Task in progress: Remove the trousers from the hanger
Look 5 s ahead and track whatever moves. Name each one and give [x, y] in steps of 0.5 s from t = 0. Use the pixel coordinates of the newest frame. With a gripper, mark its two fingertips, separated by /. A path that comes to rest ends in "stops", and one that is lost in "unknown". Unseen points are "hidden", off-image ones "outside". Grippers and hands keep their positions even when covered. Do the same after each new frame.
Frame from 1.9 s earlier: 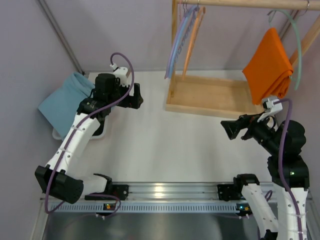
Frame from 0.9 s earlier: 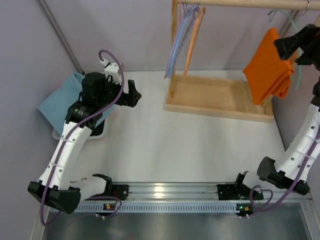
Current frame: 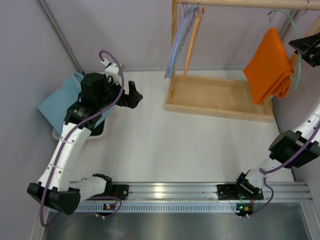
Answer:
orange folded trousers: [268, 69] [267, 72] [265, 62] [260, 68] [244, 90] [243, 113] [244, 119] stops
mint green hanger: [291, 43] [289, 46] [289, 43] [281, 52] [267, 74] [261, 94] [259, 101] stops
robot's left gripper: [125, 90]/[142, 97] [125, 90]/[142, 97] [125, 90]/[142, 97] [120, 87]/[138, 95] [136, 88]/[151, 104] [198, 116]/[208, 137] [222, 126]/[231, 143] [233, 123]/[241, 138] [235, 122]/[243, 136] [233, 122]/[241, 136] [235, 118]/[242, 128]
robot's right gripper: [289, 42]/[294, 50] [278, 38]/[278, 39] [281, 28]/[280, 28] [270, 41]/[270, 42] [253, 75]/[253, 75] [252, 84]/[252, 84] [252, 87]/[252, 87] [252, 88]/[252, 88] [252, 87]/[252, 87] [252, 87]/[252, 87] [250, 88]/[250, 88]

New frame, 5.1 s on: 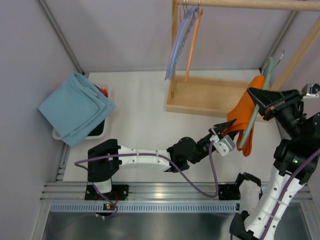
orange folded trousers: [244, 116] [237, 122] [232, 127] [230, 106] [228, 103] [188, 63] [150, 53] [107, 77] [38, 125] [47, 150] [60, 121]
mint green hanger: [257, 101] [252, 106] [247, 111] [245, 111] [244, 114] [246, 122] [248, 125] [249, 123] [251, 121] [252, 119] [253, 118]
robot's left gripper: [236, 120]/[240, 125] [235, 113]/[236, 115] [233, 104]/[234, 105] [237, 82]/[238, 84] [234, 74]/[235, 76] [183, 2]/[186, 3] [146, 8]/[149, 9] [75, 32]/[78, 32] outside [3, 132]/[5, 130] [26, 93]/[27, 92]
robot's right gripper: [250, 88]/[250, 88] [246, 94]/[246, 94] [240, 102]/[240, 103] [239, 107]/[239, 107] [238, 112]/[238, 113] [235, 123]/[235, 123] [237, 121]/[237, 121] [238, 118]/[238, 119] [239, 117]/[239, 117] [241, 114]/[241, 115] [241, 114]/[241, 114]

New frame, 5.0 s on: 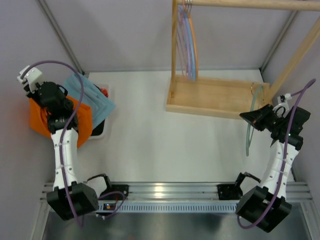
orange folded trousers: [61, 119] [68, 109] stops
mint green hanger: [253, 118] [255, 113] [258, 103] [256, 96] [233, 56] [226, 42] [217, 39] [205, 40] stops
robot's left gripper: [28, 91]/[30, 89] [56, 77]/[57, 76] [57, 70]/[75, 65] [38, 54]/[64, 47] [84, 60]/[107, 69] [89, 63]/[110, 72] [87, 64]/[109, 72] [87, 64]/[109, 73] [90, 67]/[110, 73] [112, 64]/[130, 69] [140, 81]/[156, 88]
robot's right gripper: [241, 114]/[241, 114] [243, 110]/[243, 110] [245, 103]/[245, 103] [243, 92]/[243, 92] [223, 56]/[223, 57] [217, 31]/[217, 31] [207, 33]/[207, 33] [194, 34]/[194, 34] [198, 29]/[199, 42] [231, 48]/[236, 58] [229, 97]/[245, 97]

